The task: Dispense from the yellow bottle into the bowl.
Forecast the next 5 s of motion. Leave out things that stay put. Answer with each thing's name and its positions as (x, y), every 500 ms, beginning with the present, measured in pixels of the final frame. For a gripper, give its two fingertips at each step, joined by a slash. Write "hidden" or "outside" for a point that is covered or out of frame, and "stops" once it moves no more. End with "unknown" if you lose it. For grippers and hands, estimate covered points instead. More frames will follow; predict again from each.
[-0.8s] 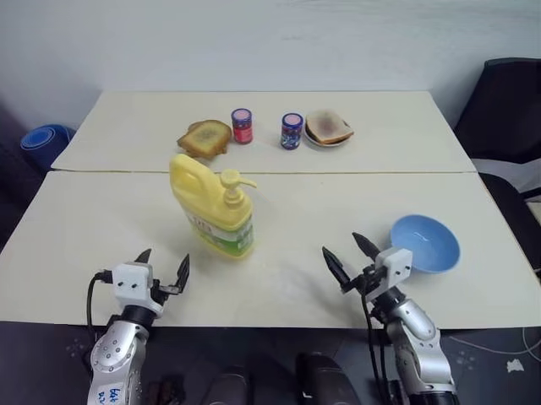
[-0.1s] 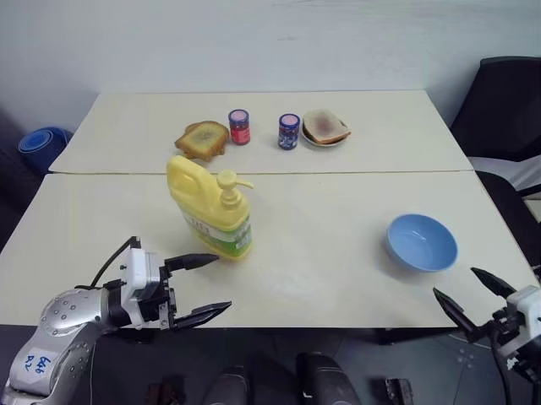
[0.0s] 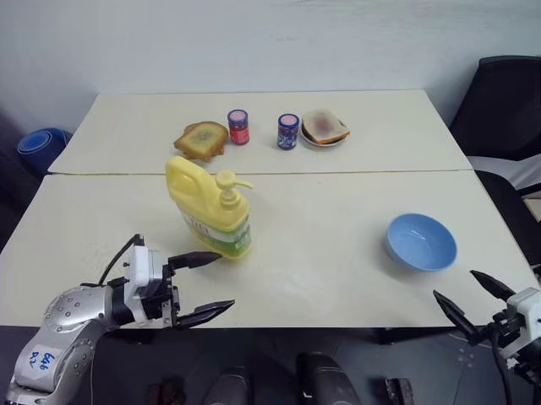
blue bowl: (423, 243) (423, 243) (419, 240) (411, 234) (409, 228) (387, 219) (333, 205) (299, 198) (287, 198) (281, 202) (291, 204)
left gripper: (222, 255)/(235, 301) (225, 251)/(239, 295) (225, 248)/(240, 291) (224, 245)/(239, 288) (224, 244)/(239, 287) (206, 234)/(222, 276) (218, 178)/(227, 198) (245, 148)/(249, 154) (263, 154)/(265, 158) (260, 158)/(262, 162) (246, 169)/(248, 172)
right gripper: (434, 290)/(470, 271) (396, 258)/(419, 244) (380, 246)/(398, 234) (380, 247)/(397, 236) (381, 246)/(396, 238) (364, 241)/(379, 234) (322, 236)/(336, 223) (297, 235)/(306, 218) (287, 237)/(294, 221) (281, 240)/(289, 224) (290, 240)/(297, 225)

